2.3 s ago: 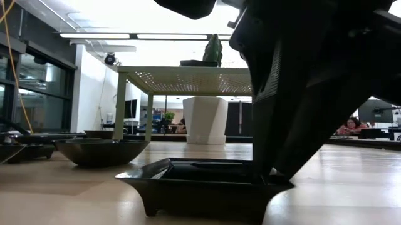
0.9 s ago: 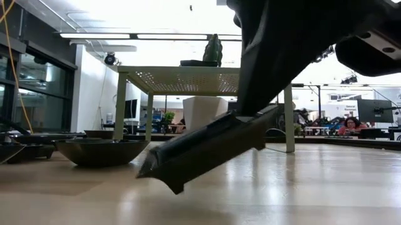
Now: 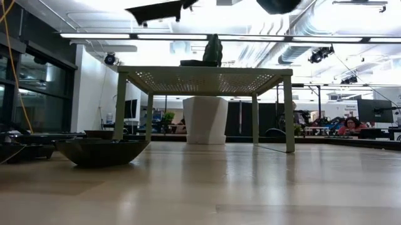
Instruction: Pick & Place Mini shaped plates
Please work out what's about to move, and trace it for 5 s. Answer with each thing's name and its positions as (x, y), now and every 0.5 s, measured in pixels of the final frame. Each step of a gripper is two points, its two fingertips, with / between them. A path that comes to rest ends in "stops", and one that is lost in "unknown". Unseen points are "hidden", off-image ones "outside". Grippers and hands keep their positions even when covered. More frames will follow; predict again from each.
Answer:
black rectangular footed dish: (160, 11) (150, 6) (157, 6) (155, 2) (151, 1) (147, 1) (144, 1) (144, 3) (146, 15) (151, 40) (153, 50)
robot's left gripper: outside outside (127, 0)/outside (135, 1)/outside outside outside outside outside (140, 26)/(140, 26) (147, 45)/(147, 45) (149, 58)/(149, 58)
robot's right gripper: (185, 6)/(185, 6) outside outside outside outside outside outside outside outside outside outside

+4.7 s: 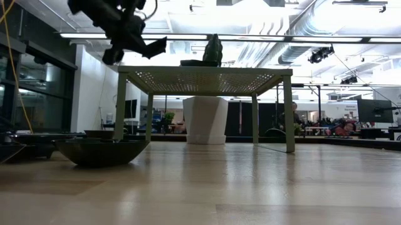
black rectangular footed dish: (153, 47) (153, 51) (155, 60) (155, 61) (155, 61) (155, 63) (161, 65) hidden hidden hidden hidden
robot's left gripper: (148, 53)/(148, 53) (148, 56)/(148, 56) (150, 63)/(150, 63) (144, 62)/(144, 62) (147, 62)/(147, 62) (146, 64)/(146, 64) (153, 66)/(153, 66) (156, 69)/(156, 69) stops

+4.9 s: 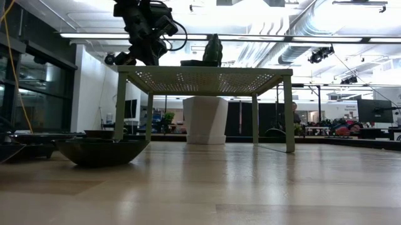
robot's left gripper: (154, 71)/(156, 69) (155, 70)/(156, 68) (153, 71)/(159, 65) (150, 71)/(158, 64) (137, 70)/(143, 64) (119, 34)/(120, 31) (110, 9)/(106, 6) (76, 9)/outside (63, 5)/outside (62, 8)/outside (62, 10)/outside
robot's right gripper: outside outside outside outside outside outside outside (195, 2)/(224, 26) (124, 93)/(159, 117) (124, 118)/(153, 137) (128, 120)/(155, 138)

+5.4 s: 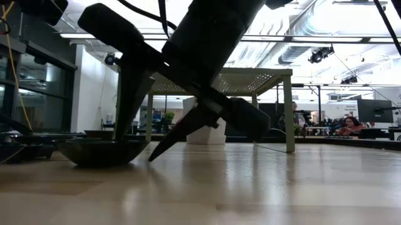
black round mini bowl: (101, 153) (101, 153) (98, 149) (87, 88) (142, 12) (211, 8) (235, 30) (242, 48) (246, 56) (244, 58) (241, 56)
robot's right gripper: (120, 138)/(148, 156) (130, 145)/(151, 158) (138, 150)/(141, 152) (133, 108)/(133, 108) (179, 17)/(179, 17) (237, 4)/(237, 4) (254, 27)/(254, 27) (258, 43)/(258, 43) (263, 49)/(263, 49) (260, 52)/(260, 52) (257, 52)/(257, 52)

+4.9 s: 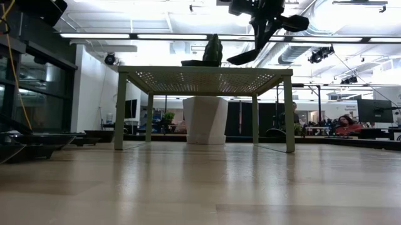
black round mini bowl: (242, 58) (237, 49) (229, 49) (247, 43) (250, 50) (239, 63) (239, 67) hidden hidden hidden hidden
robot's left gripper: (61, 8)/outside (63, 9)/outside (67, 10)/outside (68, 11)/outside (72, 12)/outside (70, 12)/(57, 0) (68, 11)/outside (66, 11)/outside (66, 11)/outside (63, 11)/outside (19, 43)/outside
robot's right gripper: (258, 52)/(258, 52) (252, 45)/(252, 45) (244, 47)/(244, 47) (255, 48)/(255, 48) (263, 52)/(263, 52) (252, 67)/(252, 67) (252, 70)/(253, 70) (250, 67)/(255, 72) (258, 30)/(263, 37) (268, 0)/(273, 11) outside/(292, 1)

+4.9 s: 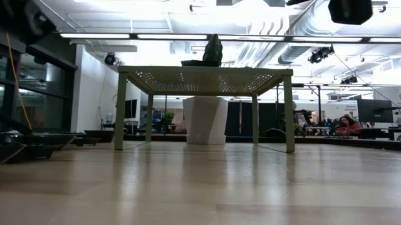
black curved mini dish: (5, 153) (5, 153) (5, 153) (5, 153) (5, 153) (5, 153) hidden (61, 40) hidden hidden hidden
robot's left gripper: (33, 29)/(10, 11) outside outside outside outside outside outside outside outside outside outside
robot's right gripper: outside/(287, 2) outside outside outside outside outside outside outside outside outside outside

